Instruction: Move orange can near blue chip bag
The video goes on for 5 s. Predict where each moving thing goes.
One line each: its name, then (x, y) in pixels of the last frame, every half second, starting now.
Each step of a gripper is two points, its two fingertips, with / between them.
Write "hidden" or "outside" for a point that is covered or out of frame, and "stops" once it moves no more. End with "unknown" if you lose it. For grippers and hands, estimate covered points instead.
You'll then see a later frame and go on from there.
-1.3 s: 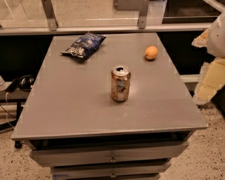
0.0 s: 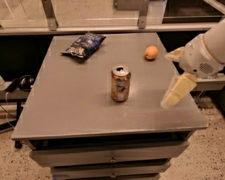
orange can: (121, 84) (121, 84) (121, 84) (120, 84) (121, 77) (122, 71) (120, 69) (116, 64) (109, 48) (105, 34) (108, 33)
robot gripper: (164, 105)/(166, 56) (146, 103)/(151, 59) (129, 102)/(136, 63) (114, 95)/(123, 67) (113, 84)/(121, 63) (114, 76)/(122, 57) (113, 74)/(120, 56) (108, 68)/(117, 51) (101, 51)/(109, 36) (97, 37)/(105, 23) (99, 36)/(108, 22)

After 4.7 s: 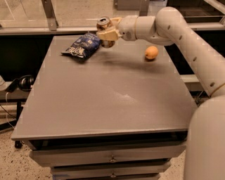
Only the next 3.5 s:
orange can: (106, 32) (108, 34) (107, 36) (108, 36) (110, 37) (113, 38) stops
robot gripper: (97, 34)/(106, 21) (99, 36)/(108, 22) (99, 37)/(107, 24) (100, 38)/(109, 25) (102, 38)/(110, 25) (103, 46)/(119, 23) (116, 54)/(133, 25) (134, 61)/(151, 29)

